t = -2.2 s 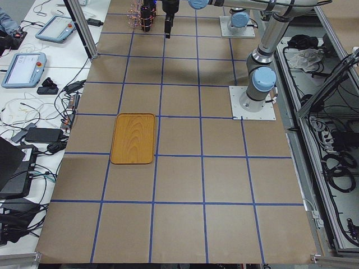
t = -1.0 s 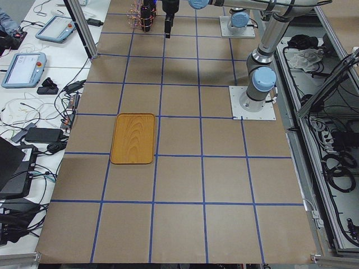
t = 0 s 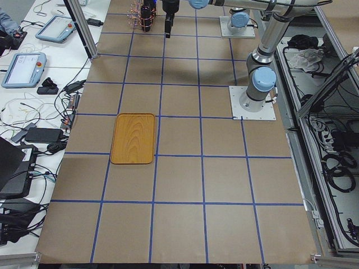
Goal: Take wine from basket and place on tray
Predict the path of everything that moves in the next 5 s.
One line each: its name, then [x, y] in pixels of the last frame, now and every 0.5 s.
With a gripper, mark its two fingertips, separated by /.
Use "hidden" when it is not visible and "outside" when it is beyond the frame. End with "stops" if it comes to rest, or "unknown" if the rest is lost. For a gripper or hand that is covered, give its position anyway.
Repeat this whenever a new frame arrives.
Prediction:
dark wine bottle: [148, 10] hidden hidden hidden [161, 3] [165, 18] [169, 37] [174, 48] [178, 52] [181, 54] [181, 54]
robot's right gripper: outside outside outside outside outside outside [168, 25]/[170, 22] [176, 35]/[178, 32] [180, 39]/[182, 36] [179, 39]/[183, 33] [170, 28]/[174, 20]

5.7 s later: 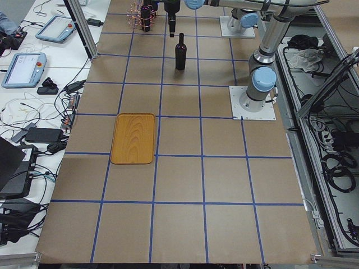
dark wine bottle: [181, 54] [181, 54] [181, 54] [181, 54] [181, 54] [181, 54] [181, 54] [181, 54] [178, 53] [175, 51] [164, 69]
robot's left gripper: [172, 37]/[171, 26] [176, 37]/[176, 27] [179, 41]/[179, 31] [180, 45]/[180, 35] [181, 46]/[181, 37] [181, 45]/[181, 37] [181, 45]/[181, 38] [182, 44]/[182, 40] [181, 42]/[182, 38] [175, 40]/[175, 37] [162, 51]/[163, 46]

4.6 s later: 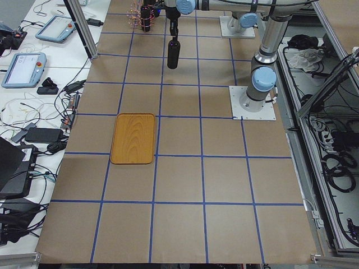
dark wine bottle: [174, 51] [162, 74] [149, 97] [140, 115] [135, 127] [135, 130] [135, 133] stops
robot's left gripper: [172, 41]/[173, 37] [161, 56]/[162, 52] [152, 86]/[153, 81] [138, 106]/[139, 101] [135, 120]/[136, 114] [134, 124]/[135, 119] [135, 126]/[135, 120] [134, 128]/[135, 118] [135, 118]/[136, 106] [141, 84]/[143, 73] [153, 47]/[154, 38]

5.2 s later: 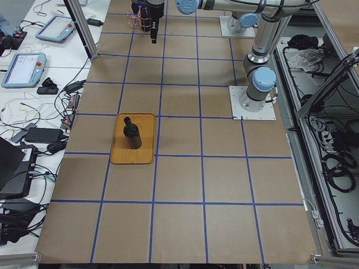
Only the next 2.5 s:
robot's left gripper: [157, 39]/[158, 31] [164, 35]/[166, 25] [165, 35]/[167, 24] stops

